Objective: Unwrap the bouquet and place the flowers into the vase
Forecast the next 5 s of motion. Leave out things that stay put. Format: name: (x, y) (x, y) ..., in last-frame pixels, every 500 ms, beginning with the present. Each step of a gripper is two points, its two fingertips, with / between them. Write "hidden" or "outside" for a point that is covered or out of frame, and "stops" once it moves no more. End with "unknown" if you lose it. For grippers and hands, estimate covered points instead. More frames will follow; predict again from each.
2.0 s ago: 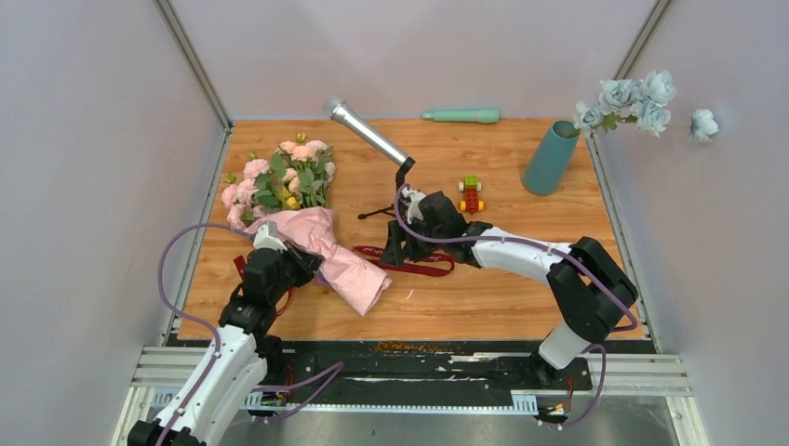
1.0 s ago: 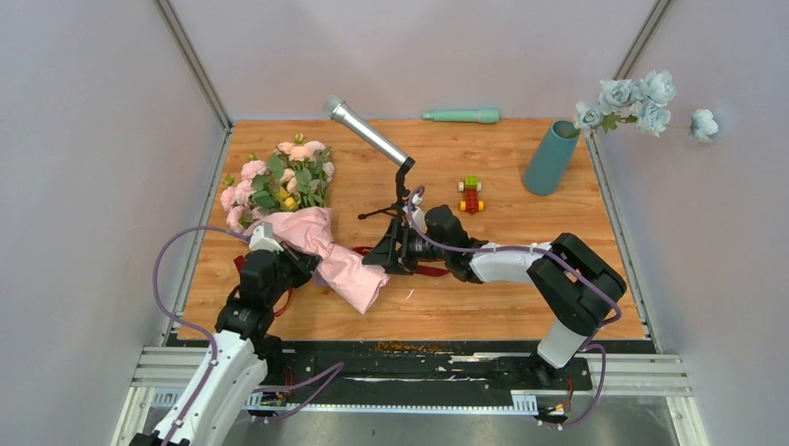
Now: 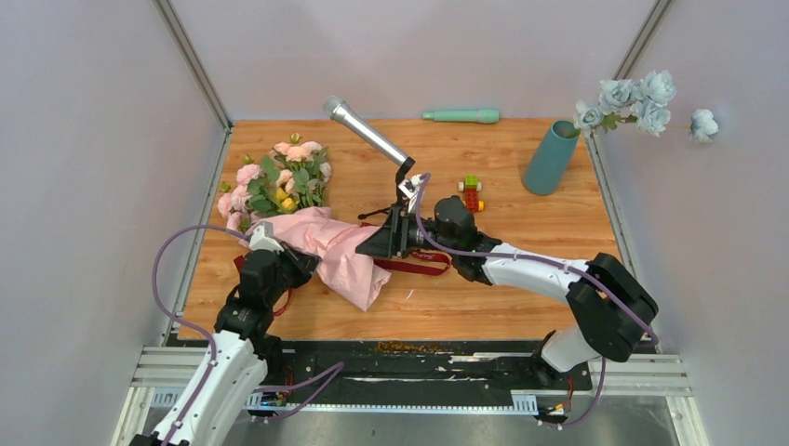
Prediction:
dark red ribbon: (364, 260) (362, 256) (362, 257) (362, 257) (362, 260) (362, 260) (358, 264) (347, 273) (345, 275) (345, 275) (348, 281)
robot's left gripper: (318, 257)/(318, 257) (316, 261)/(316, 261) (315, 265)/(315, 265) (313, 266)/(313, 266) (315, 265)/(315, 265) (329, 256)/(329, 256) (305, 247)/(327, 242) (279, 249)/(308, 241) (298, 260)/(326, 254) (323, 267)/(329, 265) (318, 270)/(319, 270)
robot's right gripper: (356, 248)/(365, 246) (379, 255)/(400, 252) (376, 263)/(397, 263) (367, 249)/(386, 249) (366, 240)/(368, 240) (359, 243)/(359, 242) (350, 258)/(351, 257) (327, 287)/(328, 286) (322, 300)/(322, 299) (320, 305)/(324, 295) (344, 272)/(358, 249)

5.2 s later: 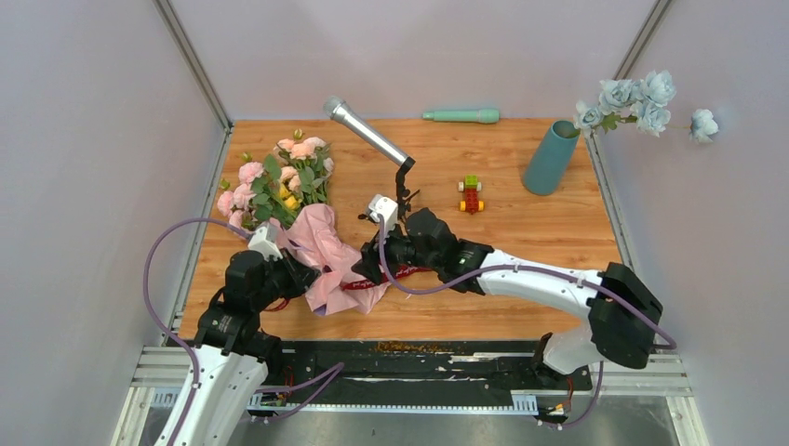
pink and purple wrapping paper: (318, 256) (317, 256) (317, 259) (321, 266) (322, 276) (320, 280) (318, 282) (318, 282) (318, 282) (317, 282) (326, 274)
dark red ribbon: (349, 283) (346, 285) (345, 281) (349, 270) (357, 263) (368, 262) (378, 262) stops
robot's left gripper: (318, 272)/(319, 271) (316, 274)/(317, 274) (311, 274)/(312, 274) (282, 278)/(299, 274) (287, 233)/(308, 231) (318, 263)/(337, 258) (304, 280)/(329, 271) (291, 278)/(317, 262) (280, 279)/(304, 259) (278, 282)/(302, 262) (279, 269)/(305, 254)
robot's right gripper: (352, 269)/(366, 249) (350, 292)/(360, 272) (353, 285)/(354, 284) (378, 252)/(379, 252) (425, 222)/(426, 222) (477, 209)/(478, 209) (459, 214)/(488, 208) (371, 283)/(388, 256) (327, 301)/(342, 273) (333, 270)/(334, 269) (383, 221)/(384, 221)

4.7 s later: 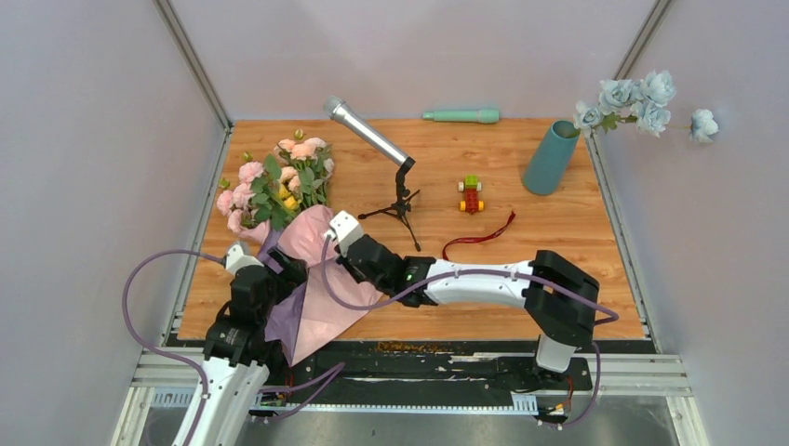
pink and purple wrapping paper: (317, 282) (331, 269) (337, 265) (340, 268) (338, 270) (336, 271) (335, 271) (328, 260) (319, 250) stops
bunch of pink and yellow flowers: (282, 192) (282, 192) (283, 193) (287, 194) (288, 195) (288, 195) (288, 195) (277, 190) (267, 186) stops
pink flower stem with bud: (274, 200) (274, 200) (275, 201) (280, 203) (281, 203) (281, 203) (281, 203) (269, 198) (260, 193) stops
robot's left gripper: (277, 281)/(302, 261) (284, 263)/(311, 249) (295, 276)/(320, 259) (291, 284)/(313, 265) (291, 255)/(317, 240) (311, 257)/(335, 245) (312, 257)/(336, 246) (312, 259)/(337, 247) (302, 261)/(329, 250) (297, 261)/(324, 248) (315, 251)/(318, 250)
robot's right gripper: (348, 254)/(349, 253) (397, 220)/(398, 220) (414, 225)/(415, 225) (424, 214)/(426, 213) (413, 225)/(438, 220) (404, 274)/(421, 274) (398, 281)/(409, 282) (385, 267)/(387, 267) (371, 249)/(376, 249) (378, 241)/(395, 238) (405, 240)/(425, 235)

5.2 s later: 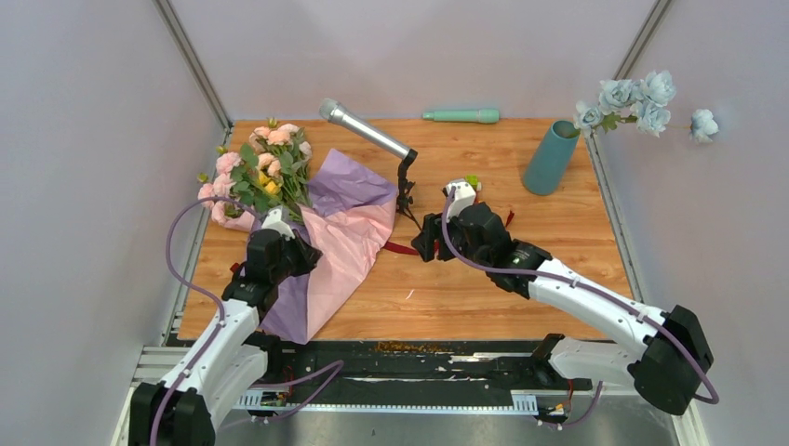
pink and purple wrapping paper: (320, 246) (320, 245) (322, 246) (324, 246) (333, 250) (334, 251) (334, 252) (334, 252) (337, 256) stops
robot's left gripper: (320, 252)/(320, 252) (341, 254)/(341, 254) (363, 271)/(363, 271) (377, 293)/(377, 293) (382, 306)/(392, 317) (367, 267)/(390, 286) (343, 274)/(367, 278) (341, 295)/(358, 294) (348, 303)/(363, 302) (343, 301)/(365, 301) (313, 251)/(341, 244)
robot's right gripper: (413, 242)/(434, 236) (417, 248)/(439, 240) (403, 251)/(426, 244) (404, 241)/(429, 234) (410, 239)/(437, 232) (387, 237)/(410, 229) (366, 234)/(383, 227) (389, 272)/(402, 267) (406, 277)/(418, 272) (416, 271)/(429, 266) (380, 267)/(394, 259)

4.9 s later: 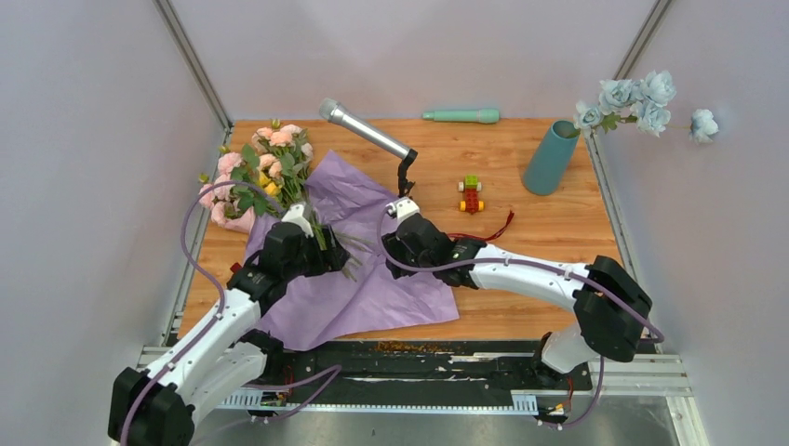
pink flower stem with bud: (258, 192) (258, 192) (258, 192) (258, 192) (258, 192) (258, 192) (258, 192) (259, 192) (258, 184) (259, 159) (300, 134)
robot's left gripper: (321, 258)/(348, 254) (284, 257)/(310, 243) (277, 275)/(300, 255) (283, 245)/(305, 227) (301, 232)/(310, 223) (306, 235)/(312, 229) (307, 236)/(312, 232) (310, 232)/(312, 230) (309, 234)/(309, 234) (303, 225)/(303, 225) (336, 219)/(336, 219)
robot's right gripper: (388, 265)/(403, 257) (366, 284)/(381, 273) (385, 290)/(399, 280) (390, 280)/(406, 270) (405, 272)/(422, 262) (411, 271)/(428, 262) (413, 274)/(429, 265) (415, 278)/(432, 269) (415, 277)/(432, 269) (416, 273)/(433, 265) (401, 259)/(416, 247)

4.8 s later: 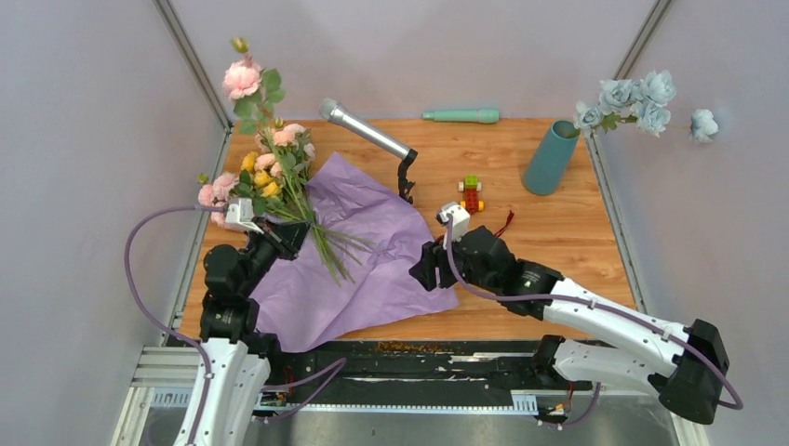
pink flower stem with bud: (268, 134) (341, 134) (415, 134) (429, 135) (428, 134) (492, 93) (573, 32) hidden (599, 6) (585, 25) (582, 48)
robot's left gripper: (312, 220)/(312, 220) (369, 225)/(369, 225) (391, 248)/(391, 248) (386, 247)/(386, 247) (384, 245)/(384, 245) (344, 212)/(370, 230) (295, 204)/(328, 209) stops
robot's right gripper: (410, 271)/(427, 261) (396, 229)/(409, 214) (387, 197)/(399, 185) (388, 190)/(392, 186) (389, 191)/(391, 190) (442, 165)/(445, 164) (546, 84)/(549, 84) (607, 22)/(611, 22) (603, 29)/(607, 30) (569, 74)/(572, 74) (571, 104)/(573, 104)

